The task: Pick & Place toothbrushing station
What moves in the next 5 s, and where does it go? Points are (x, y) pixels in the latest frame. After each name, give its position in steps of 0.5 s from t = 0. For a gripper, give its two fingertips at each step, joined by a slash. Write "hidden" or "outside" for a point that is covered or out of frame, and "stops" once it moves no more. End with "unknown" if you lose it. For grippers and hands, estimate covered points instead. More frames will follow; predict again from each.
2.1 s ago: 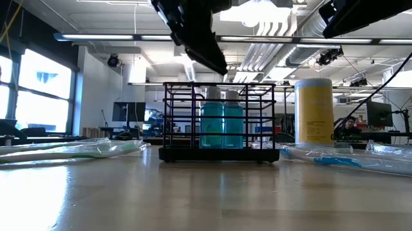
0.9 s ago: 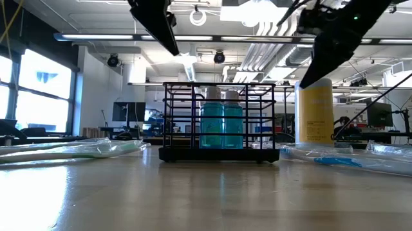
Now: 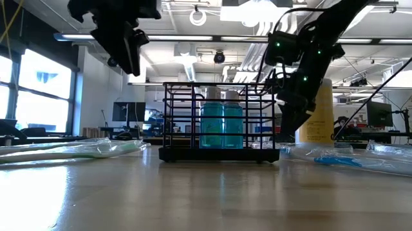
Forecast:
wrapped green and white toothbrush: (317, 151) (317, 151) (317, 151) (318, 141) (319, 107) (310, 67) (290, 35) (262, 21) (261, 19) (251, 32) (248, 37)
robot's left gripper: (138, 75)/(132, 74) (150, 83)/(146, 79) (160, 82)/(156, 73) (158, 85)/(155, 75) (161, 81)/(158, 70) (162, 81)/(160, 71) (163, 81)/(161, 70) (173, 67)/(169, 57) (180, 45)/(175, 34) (191, 22)/(187, 9) (199, 17)/(196, 4)
robot's right gripper: (280, 136)/(285, 135) (279, 149)/(285, 147) (282, 149)/(286, 148) (286, 146)/(287, 146) (286, 100)/(286, 100) (301, 58)/(301, 58) (262, 6)/(262, 6) outside outside outside (241, 4)/(241, 5)

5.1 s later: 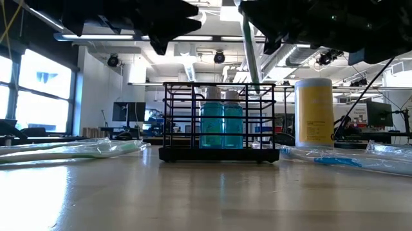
wrapped green and white toothbrush: (248, 37) (243, 50) (242, 62) (242, 72) (240, 77) stops
robot's left gripper: (202, 22)/(199, 10) (204, 18)/(202, 5) (204, 19)/(202, 6) (205, 16)/(203, 4) (205, 16)/(203, 4) (205, 18)/(203, 6) (204, 21)/(202, 9) (199, 36)/(196, 26) (203, 33)/(201, 23) (211, 35)/(211, 27) (212, 28)/(212, 28)
robot's right gripper: (241, 6)/(240, 6) (237, 18)/(237, 18) (233, 30)/(233, 32) (232, 40)/(232, 41) (232, 48)/(231, 52) (232, 48)/(231, 51) (236, 35)/(234, 39) (254, 31)/(252, 33) stops

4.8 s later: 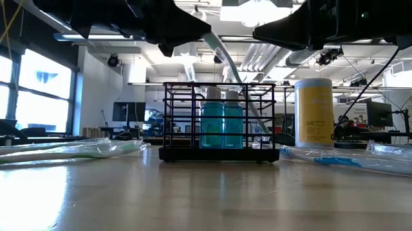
wrapped green and white toothbrush: (238, 80) (244, 80) (252, 86) (251, 87) (250, 87) (248, 87) stops
robot's left gripper: (211, 31)/(211, 29) (222, 18)/(222, 18) (244, 34)/(244, 34) (239, 45)/(240, 44) (237, 39)/(239, 31) (219, 21)/(220, 11) (138, 53)/(136, 45) (94, 105)/(92, 102) (67, 134)/(69, 133) (58, 144)/(63, 144) (49, 156)/(54, 157)
robot's right gripper: (255, 32)/(254, 34) (256, 31)/(254, 33) (262, 26)/(260, 28) (263, 26)/(261, 28) (266, 25)/(263, 27) (269, 25)/(266, 27) (275, 28)/(273, 29) (276, 31)/(273, 32) (276, 36)/(274, 37) stops

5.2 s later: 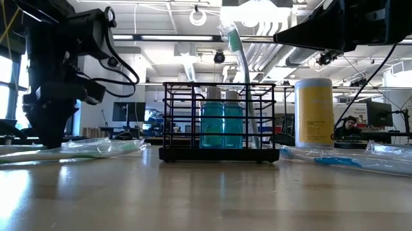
wrapped green and white toothbrush: (44, 148) (45, 146) (81, 81) (118, 33) (151, 18) (173, 18) (185, 32) (183, 46) (184, 61) (189, 68) (191, 76)
robot's left gripper: (49, 156)/(51, 157) (58, 150)/(58, 150) (88, 98)/(88, 98) (138, 17)/(138, 16) (164, 4)/(163, 4) (180, 0)/outside (192, 25)/(192, 24) (190, 41)/(190, 40) (189, 56)/(189, 56) (194, 59)/(193, 58) (195, 71)/(195, 70)
robot's right gripper: (276, 38)/(274, 39) (277, 39)/(274, 40) (278, 47)/(275, 47) (278, 46)/(275, 47) (278, 44)/(275, 45) (278, 42)/(275, 43) (278, 42)/(275, 43) (278, 42)/(275, 43) (277, 40)/(275, 41) stops

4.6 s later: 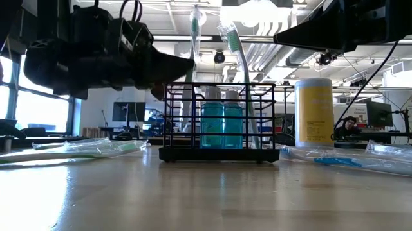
wrapped green and white toothbrush: (191, 69) (191, 77) (191, 85) (190, 92) stops
robot's left gripper: (195, 65)/(194, 65) (195, 73)/(195, 72) (197, 79)/(195, 75) (197, 84)/(196, 81) (198, 88)/(195, 77) (199, 66)/(194, 55) (194, 58)/(188, 46) (187, 52)/(178, 39) (182, 47)/(172, 33) (181, 47)/(172, 34) (175, 47)/(162, 32)
robot's right gripper: (277, 38)/(274, 39) (277, 38)/(274, 39) (278, 37)/(275, 39) (277, 37)/(275, 39) (277, 37)/(274, 39) (277, 30)/(274, 33) (315, 4)/(315, 9) outside outside (366, 74)/(368, 78) (388, 114)/(392, 113)

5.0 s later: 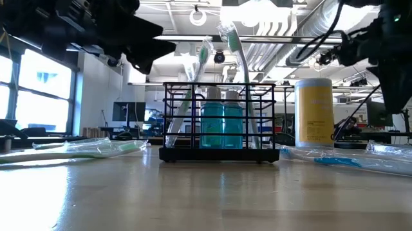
wrapped purple toothbrush: (408, 151) (408, 151) (408, 151) (408, 152) (407, 153) (406, 154) (391, 127) (353, 73) (310, 41) (266, 24) (250, 21)
robot's left gripper: (175, 47)/(162, 32) (164, 52)/(146, 37) (160, 54)/(139, 38) (160, 54)/(139, 38) (158, 59)/(136, 44) (154, 67)/(132, 53) (153, 71)/(131, 58) (153, 71)/(132, 58) (153, 71)/(132, 56) (151, 71)/(129, 55) (157, 57)/(135, 41)
robot's right gripper: (388, 114)/(392, 113) (390, 131)/(394, 129) (402, 142)/(407, 138) (383, 144)/(393, 141) (389, 167)/(401, 163) (396, 165)/(396, 165) (379, 124)/(379, 124) (320, 60)/(320, 61) (283, 15)/(283, 15) outside outside

